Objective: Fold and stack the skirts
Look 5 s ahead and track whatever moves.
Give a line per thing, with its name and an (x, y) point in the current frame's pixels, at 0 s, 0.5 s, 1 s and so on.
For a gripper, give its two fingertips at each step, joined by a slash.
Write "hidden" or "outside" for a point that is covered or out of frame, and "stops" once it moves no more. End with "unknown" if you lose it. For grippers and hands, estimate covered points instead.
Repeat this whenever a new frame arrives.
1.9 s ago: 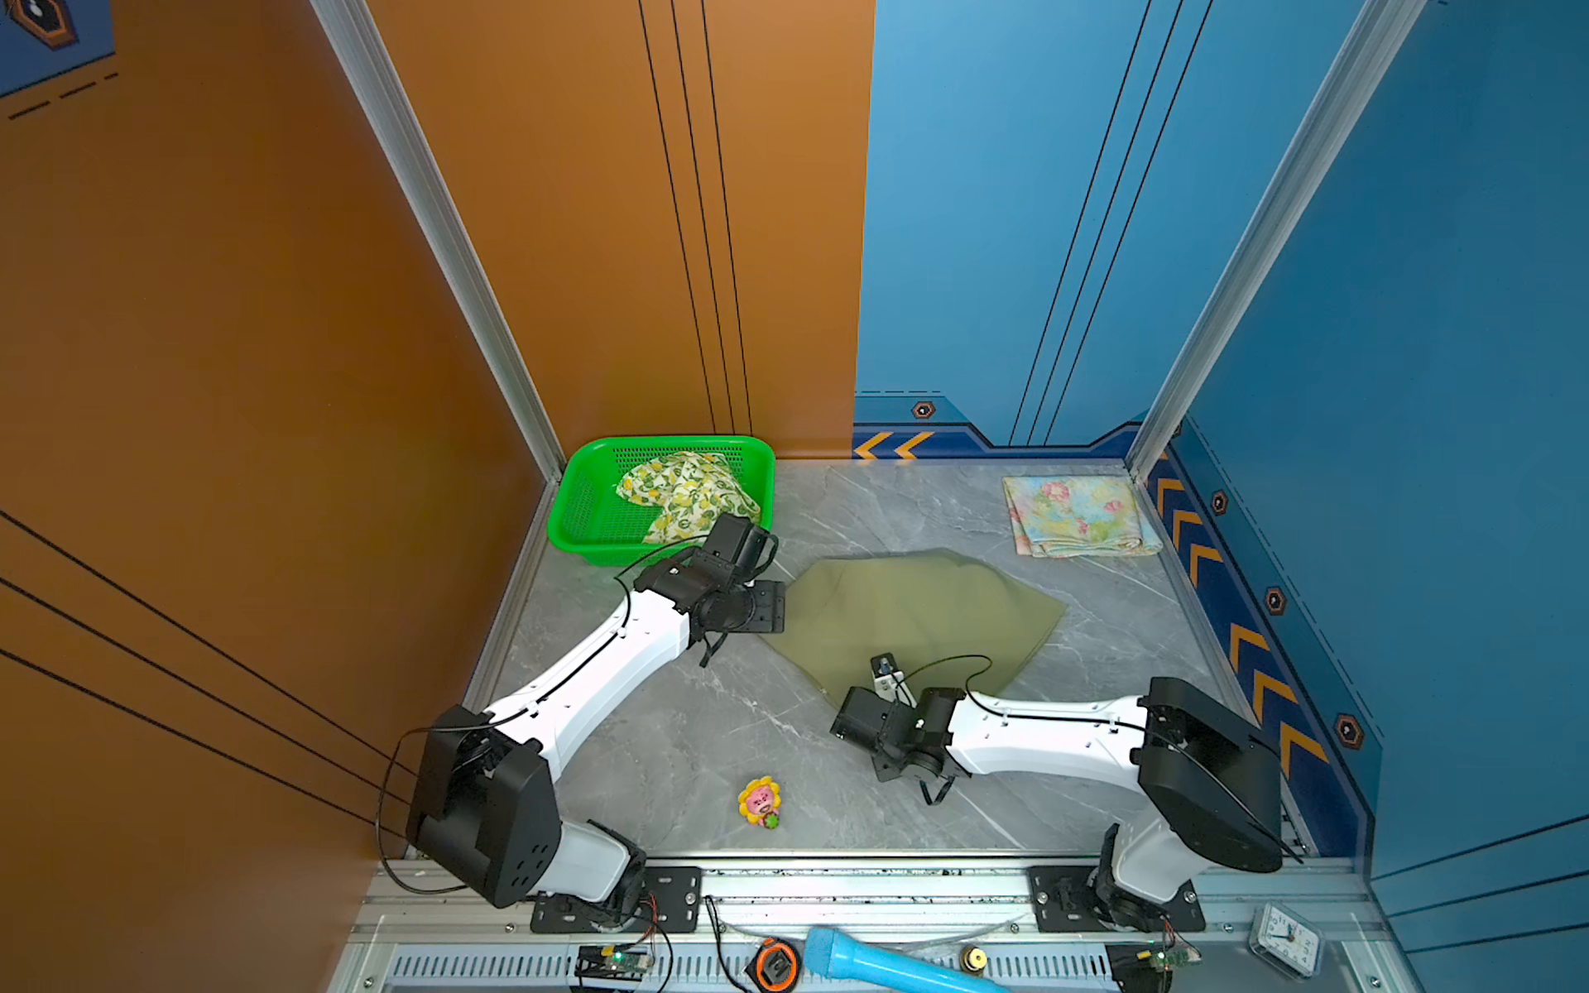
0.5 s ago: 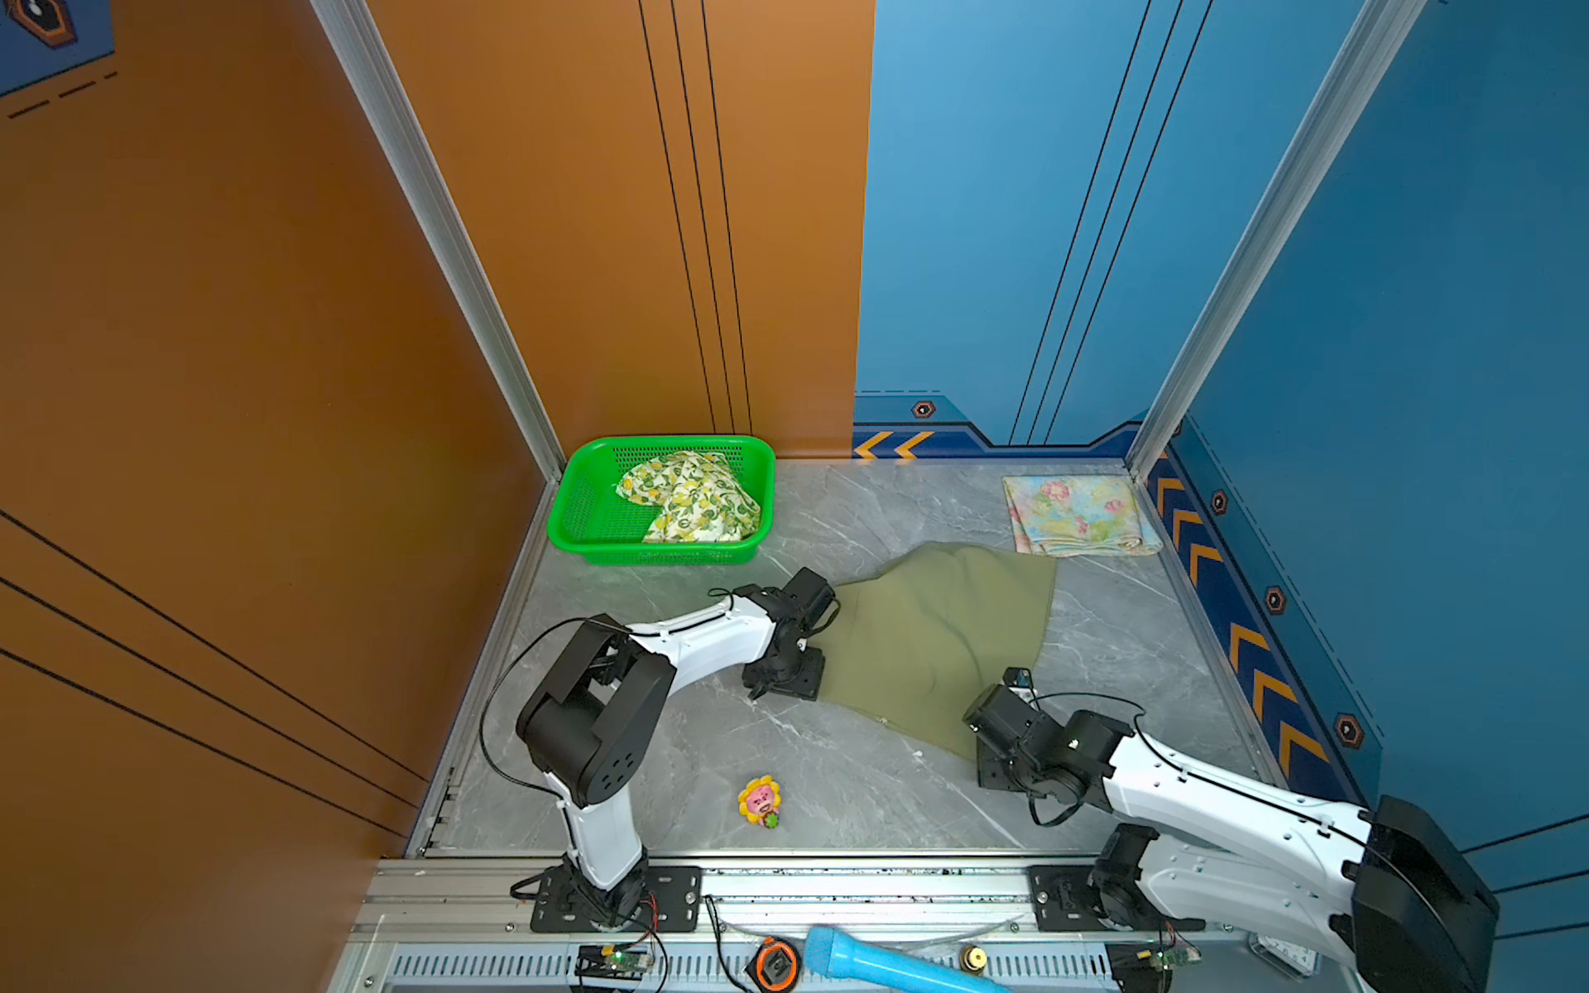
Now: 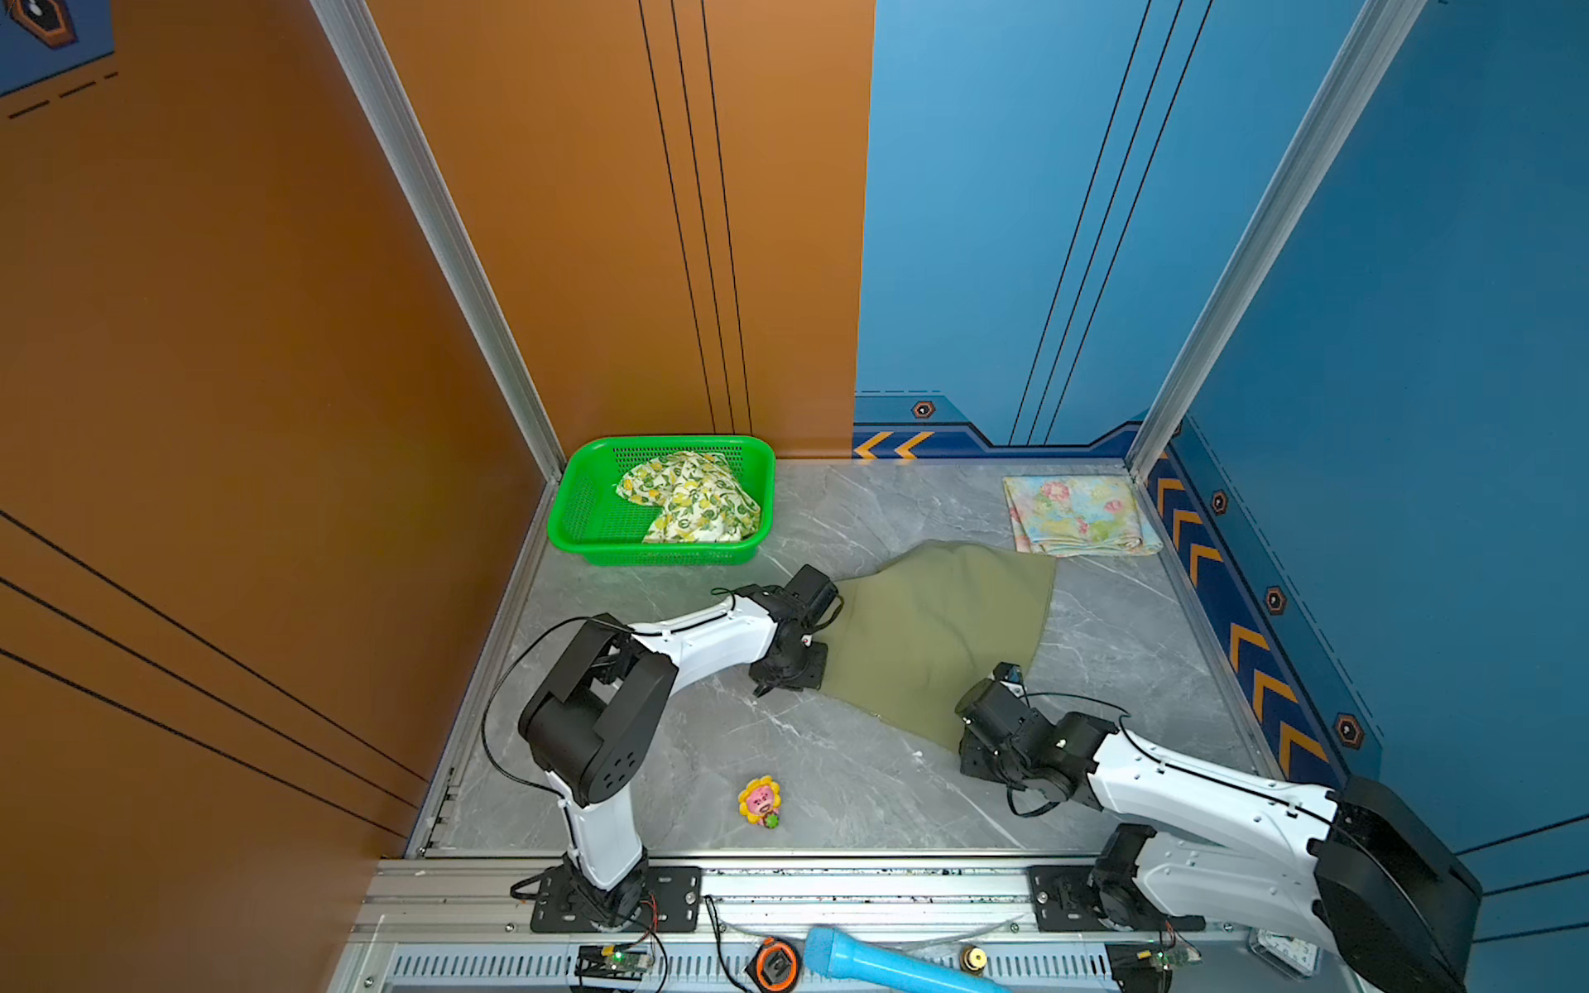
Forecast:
olive green skirt: (938, 638) (937, 638) (938, 638) (963, 634) (951, 623) (956, 623) (979, 631) (928, 687) (914, 700) stops
robot's left gripper: (800, 682)/(801, 682) (799, 683)/(800, 683) (798, 676)/(799, 676) (820, 585)/(821, 586) (847, 492)/(849, 492) (846, 482)/(847, 482) (858, 540)/(859, 541) (837, 555)/(875, 557) (810, 567)/(856, 571) (787, 602)/(833, 609) (777, 597)/(821, 601)
robot's right gripper: (962, 749)/(991, 755) (963, 738)/(993, 749) (972, 734)/(974, 735) (1072, 614)/(1073, 614) (1094, 499)/(1096, 500) (1090, 479)/(1091, 479) (1136, 514)/(1137, 515) (1034, 539)/(1065, 563) (1021, 614)/(1057, 638) (1018, 665)/(1056, 684) (1041, 689)/(1042, 689)

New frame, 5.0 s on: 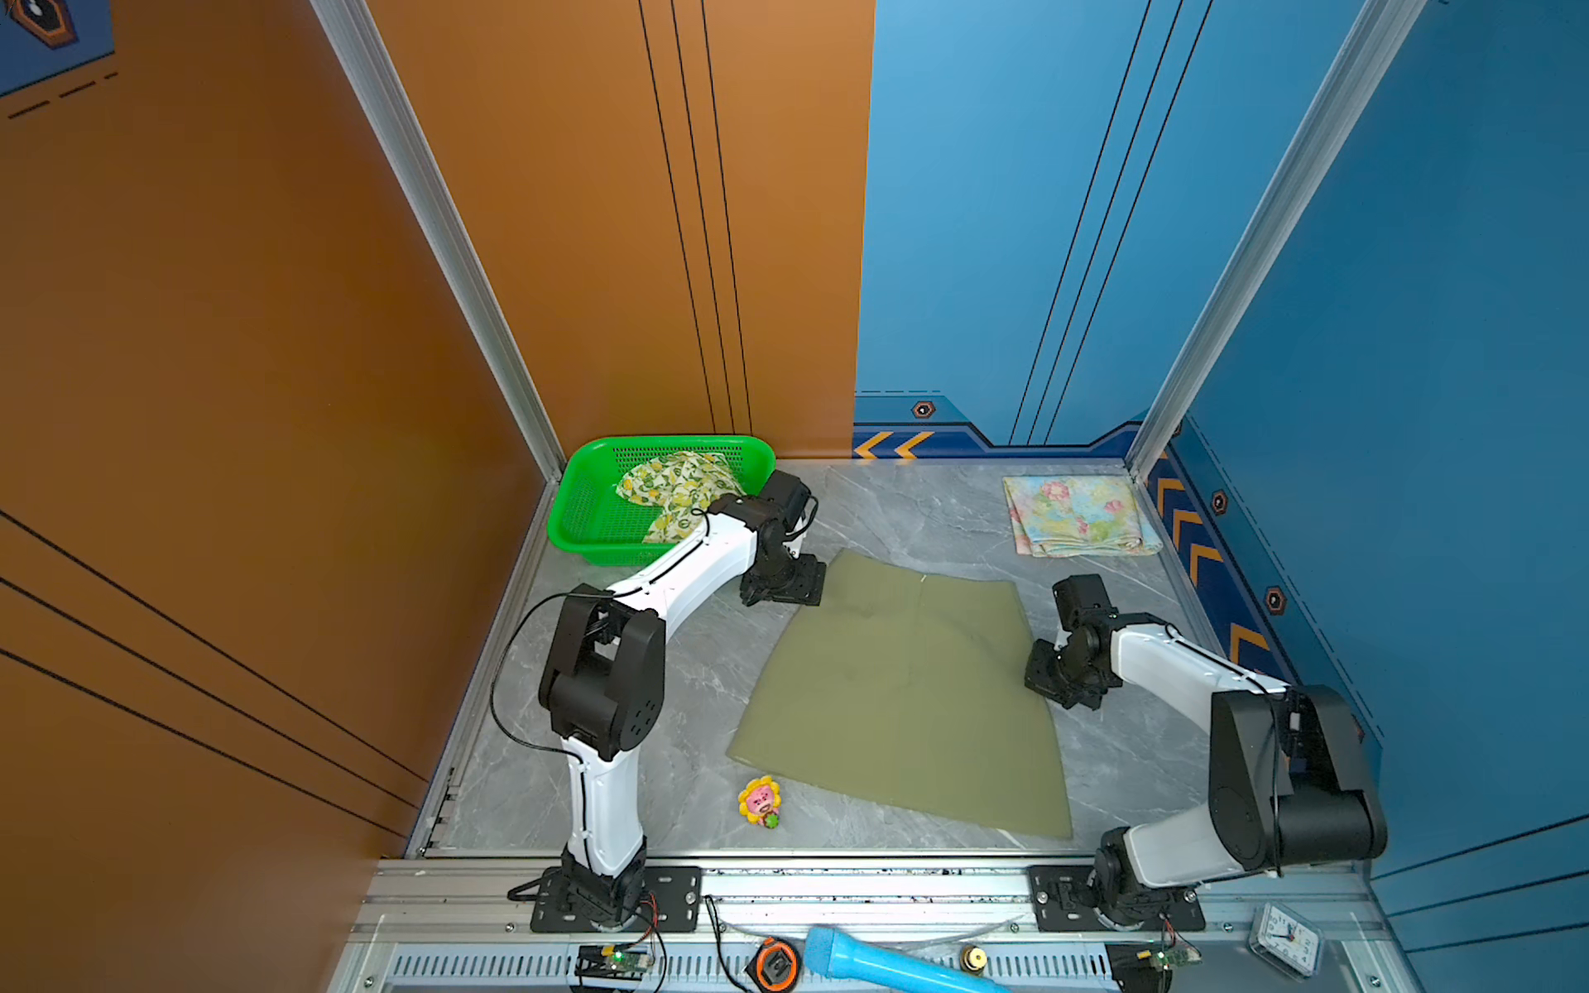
olive green skirt: (914, 695) (937, 690) (961, 685) (964, 681) (954, 678) (944, 675) (920, 679) (911, 680) (911, 680) (925, 676) (959, 667)
robot's left gripper: (777, 597)/(821, 601) (779, 607)/(822, 611) (806, 627)/(848, 635) (808, 647)/(850, 658) (809, 637)/(847, 645) (814, 632)/(847, 639) (814, 632)/(846, 638) (815, 633)/(847, 639) (828, 641)/(861, 648) (861, 670)/(894, 679) (870, 695)/(907, 706)
robot's right gripper: (1038, 689)/(1042, 690) (1084, 631)/(1095, 637) (1096, 661)/(1150, 701) (1104, 684)/(1147, 728) (1091, 695)/(1092, 696) (1040, 629)/(1041, 629) (899, 628)/(912, 631) (972, 598)/(1013, 622) (964, 623)/(1003, 643) (917, 560)/(951, 575) (957, 519)/(997, 536)

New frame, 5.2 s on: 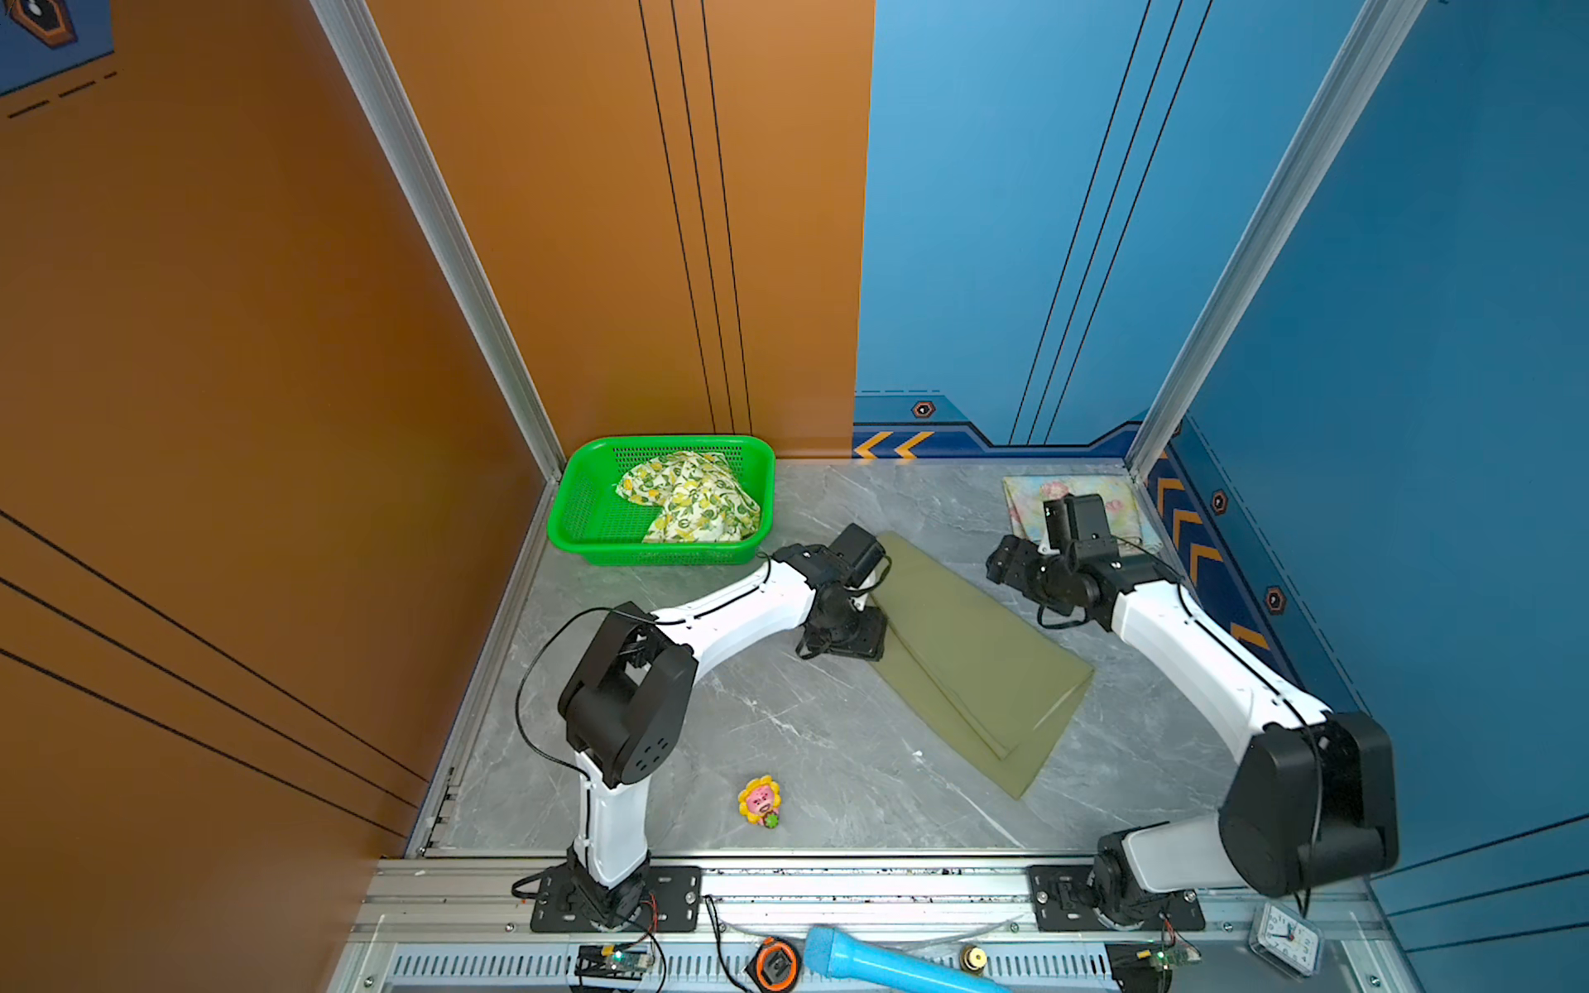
olive green skirt: (973, 663) (961, 663) (956, 653) (951, 636) (938, 633) (936, 633) (936, 633) (936, 632) (939, 628) (946, 630) (949, 640)
robot's left gripper: (846, 651)/(883, 656) (832, 609)/(863, 617) (835, 623)/(836, 624) (830, 664)/(860, 671) (795, 614)/(829, 613) (787, 594)/(817, 592) (781, 596)/(808, 593) (805, 593)/(806, 593) (818, 551)/(818, 551) (833, 554)/(834, 554) (817, 638)/(818, 638)
robot's right gripper: (989, 562)/(1033, 584) (1017, 670)/(1060, 701) (1013, 662)/(1056, 689) (993, 564)/(1036, 585) (1022, 628)/(1064, 653) (1014, 672)/(1047, 695) (1013, 673)/(1027, 683) (1018, 672)/(1019, 673) (1052, 603)/(1053, 604) (1095, 595)/(1096, 596) (1071, 707)/(1074, 709)

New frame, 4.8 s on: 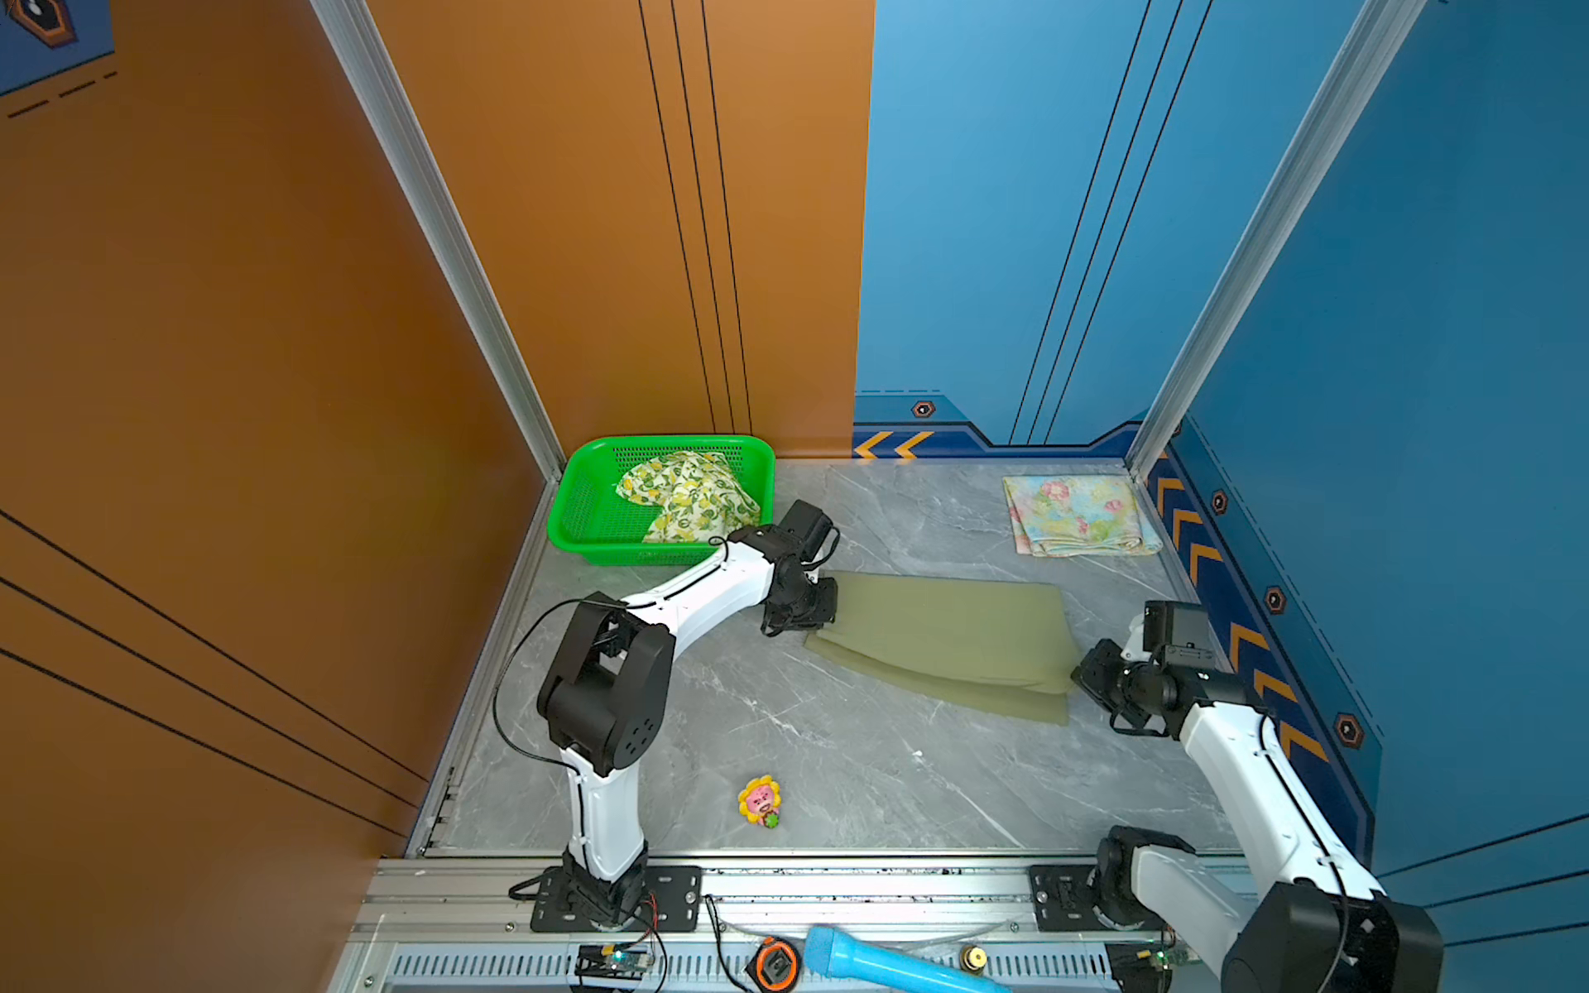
robot's left gripper: (821, 624)/(822, 624) (806, 641)/(825, 640) (801, 621)/(829, 618) (801, 631)/(828, 629) (806, 645)/(832, 643) (813, 650)/(835, 648) (826, 646)/(827, 646) (837, 551)/(838, 551) (840, 510)/(840, 510) (835, 555)/(836, 555) (824, 626)/(825, 626)
robot's right gripper: (1079, 676)/(1080, 677) (1057, 699)/(1087, 726) (1053, 662)/(1093, 694) (1042, 656)/(1083, 685) (1046, 674)/(1080, 697) (1045, 694)/(1077, 715) (1059, 709)/(1060, 710) (1064, 601)/(1065, 601) (1069, 532)/(1070, 533) (1074, 589)/(1075, 589) (1062, 673)/(1063, 674)

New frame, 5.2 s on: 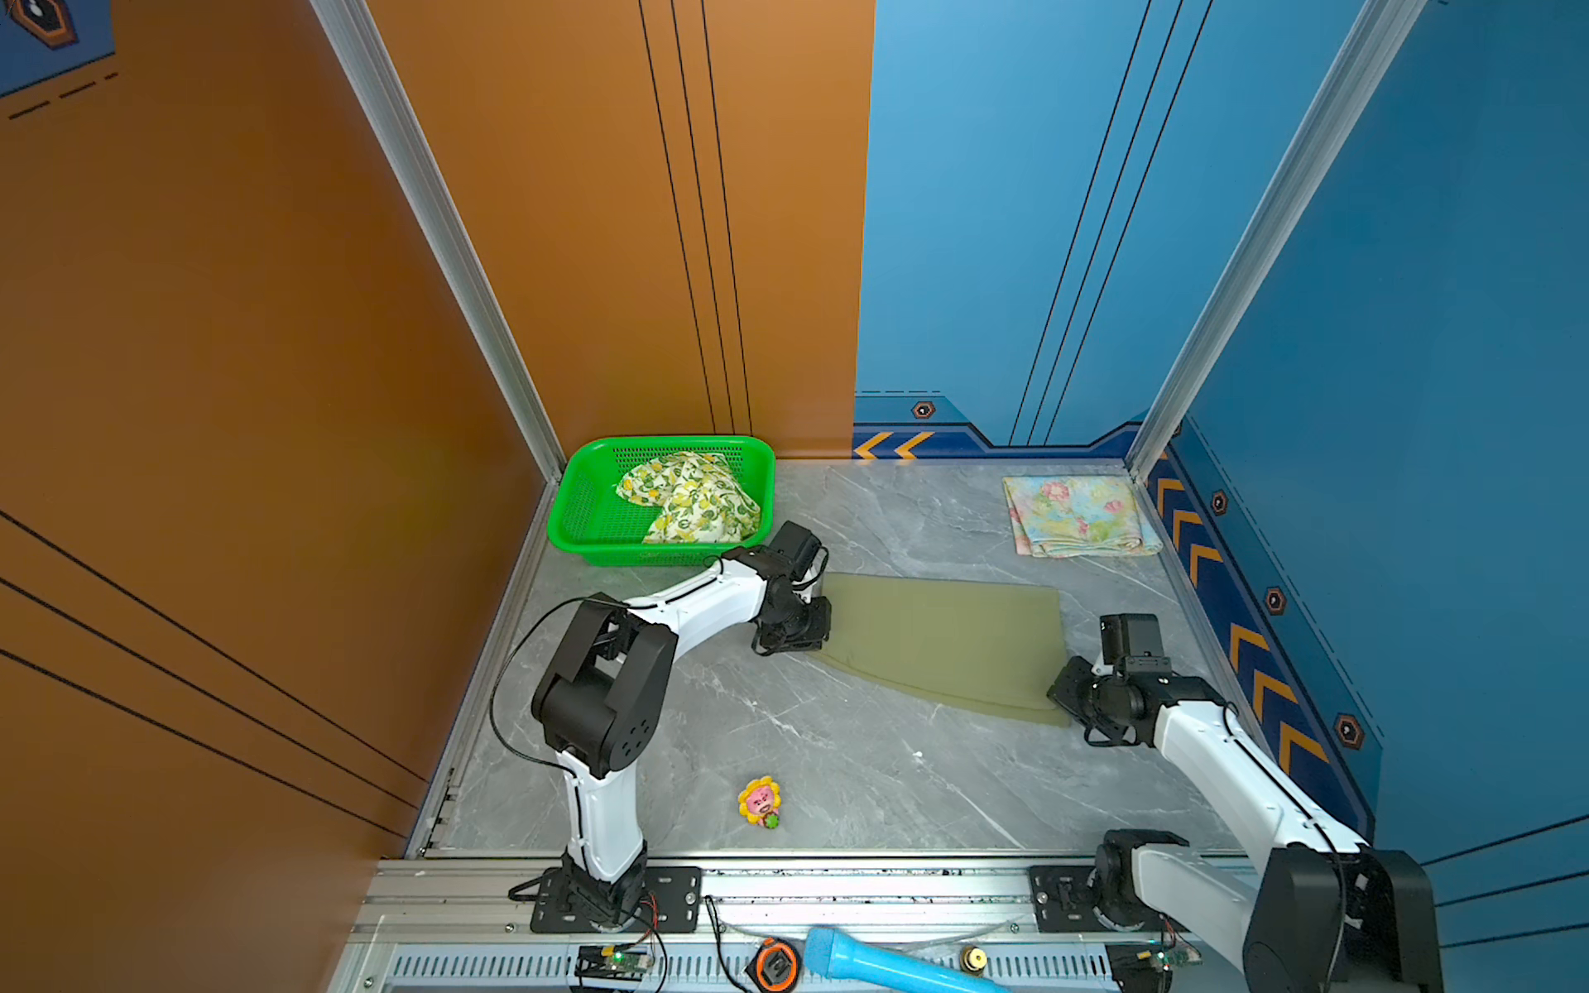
robot's left gripper: (819, 646)/(820, 646) (811, 639)/(811, 639) (797, 635)/(825, 629) (810, 608)/(841, 603) (802, 614)/(834, 610) (812, 617)/(834, 615) (823, 615)/(825, 615) (806, 597)/(808, 597) (828, 570)/(830, 571) (889, 572)/(891, 573) (898, 590)/(900, 591)
robot's right gripper: (1060, 695)/(1061, 696) (1061, 701)/(1061, 702) (1048, 685)/(1085, 712) (1042, 647)/(1081, 675) (1035, 650)/(1068, 674) (1029, 642)/(1058, 662) (1036, 638)/(1065, 659) (1032, 645)/(1059, 665) (1000, 647)/(1011, 655) (975, 645)/(981, 649) (973, 643)/(979, 648)

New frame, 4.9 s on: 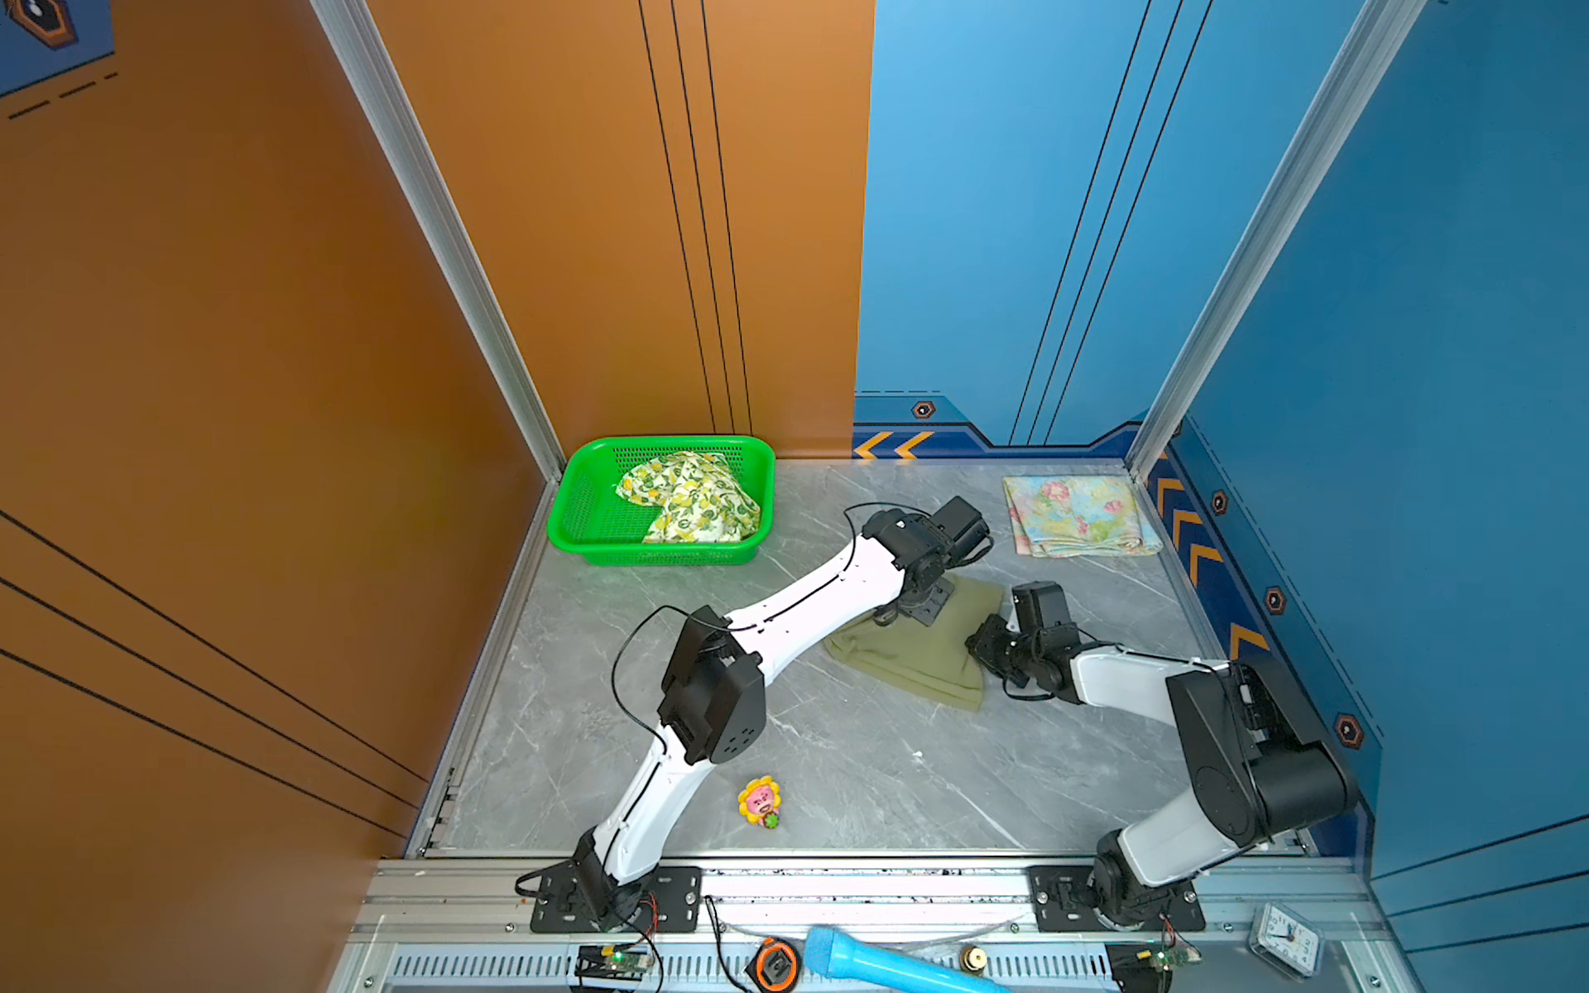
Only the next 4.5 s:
robot's left gripper: (904, 596)/(906, 597) (848, 562)/(851, 563) (848, 581)/(850, 581) (852, 579)/(854, 579) (852, 578)/(854, 578) (856, 568)/(859, 569) (860, 570)/(862, 571) (863, 573)/(866, 574) (898, 577)/(900, 578) (947, 606)/(949, 607)
robot's right gripper: (967, 642)/(973, 647) (1012, 649)/(1027, 662) (982, 589)/(1007, 606) (892, 575)/(904, 583) (884, 558)/(901, 571) (989, 580)/(1013, 598) (1002, 634)/(1024, 649) (1004, 652)/(1021, 663) (995, 652)/(1003, 657) (982, 654)/(988, 660)

